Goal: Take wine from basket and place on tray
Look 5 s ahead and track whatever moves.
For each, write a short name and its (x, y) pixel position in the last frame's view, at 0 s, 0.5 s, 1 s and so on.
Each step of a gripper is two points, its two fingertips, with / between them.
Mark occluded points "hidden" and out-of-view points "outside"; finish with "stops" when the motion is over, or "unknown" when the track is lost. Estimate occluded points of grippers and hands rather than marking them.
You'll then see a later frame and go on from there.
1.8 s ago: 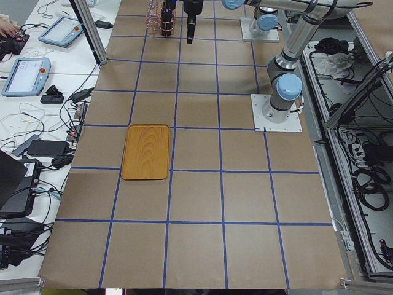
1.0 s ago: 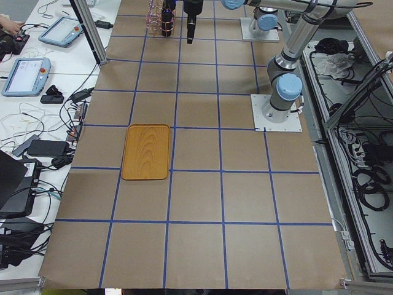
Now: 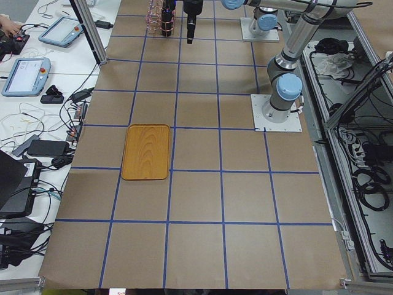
dark wine bottle: (168, 15) (168, 15) (168, 15) (168, 15) (168, 15) (168, 15) (168, 15) (168, 12) (168, 8) (169, 3) (171, 2)

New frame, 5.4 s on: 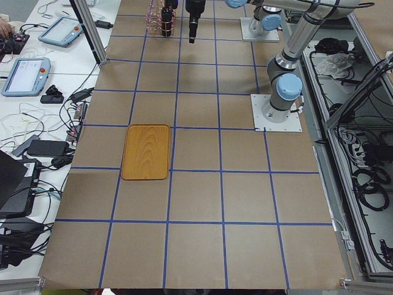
dark wine bottle: (173, 1) (191, 27) (194, 43) (194, 55) (194, 58) (195, 61) stops
robot's left gripper: (192, 43)/(193, 31) (192, 50)/(192, 38) (194, 59)/(192, 46) (197, 62)/(195, 49) (198, 61)/(196, 48) (199, 59)/(196, 46) (199, 47)/(195, 33) (197, 42)/(194, 31) (196, 45)/(194, 34) (194, 49)/(192, 38) (197, 49)/(195, 39)
robot's right gripper: outside (194, 15)/(195, 11) (195, 33)/(196, 29) (196, 42)/(196, 38) (197, 48)/(197, 43) (189, 24)/(190, 14) outside outside stops

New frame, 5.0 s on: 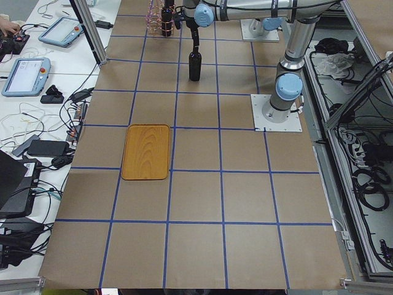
dark wine bottle: (195, 63) (195, 63) (195, 63) (195, 63) (192, 64) (184, 66) (176, 68) (169, 87) (161, 108) (153, 120) (151, 122)
robot's left gripper: (197, 49)/(195, 39) (198, 50)/(197, 40) (198, 52)/(196, 44) (197, 51)/(196, 45) (196, 50)/(196, 46) (190, 46)/(190, 42) (179, 50)/(179, 45) (167, 68)/(167, 63) (161, 99)/(162, 94) (151, 110)/(152, 105) (149, 113)/(150, 107)

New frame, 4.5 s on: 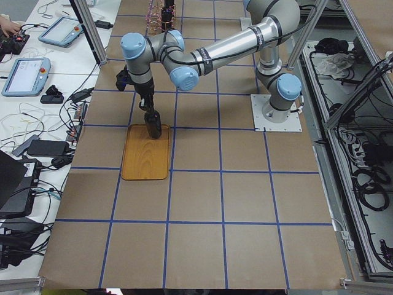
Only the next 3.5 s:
robot's left gripper: (150, 111)/(152, 105) (149, 113)/(150, 107) (150, 110)/(155, 94) (165, 75)/(167, 61) (178, 49)/(178, 37) (185, 43)/(185, 31) (186, 41)/(186, 28) (186, 40)/(186, 28)

